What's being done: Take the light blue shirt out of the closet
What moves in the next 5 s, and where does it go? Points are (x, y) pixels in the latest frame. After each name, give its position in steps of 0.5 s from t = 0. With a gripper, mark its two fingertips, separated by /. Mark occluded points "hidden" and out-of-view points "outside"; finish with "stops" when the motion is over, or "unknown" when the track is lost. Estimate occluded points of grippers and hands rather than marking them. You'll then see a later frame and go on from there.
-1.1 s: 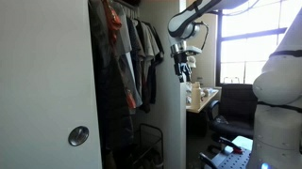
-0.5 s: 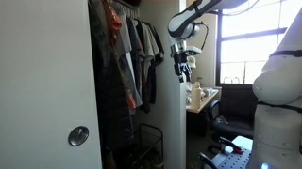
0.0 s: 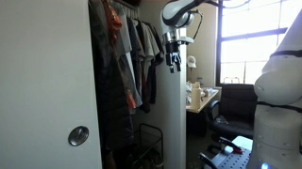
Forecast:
gripper: (178, 71)/(172, 73) (166, 49)/(159, 51) (154, 32)/(147, 32) (144, 20)/(136, 19) (135, 11)/(126, 9) (126, 6)/(116, 3) (121, 4)/(115, 2) (120, 9)/(119, 9) stops

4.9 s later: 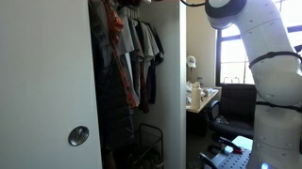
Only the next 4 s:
gripper: (120, 10)/(119, 9) (120, 7)/(119, 7) (121, 5)/(120, 4) (121, 5)/(120, 4) (121, 2)/(120, 1) (123, 3)/(122, 2) (126, 9)/(124, 7) (128, 12)/(125, 8) (131, 17)/(125, 10)

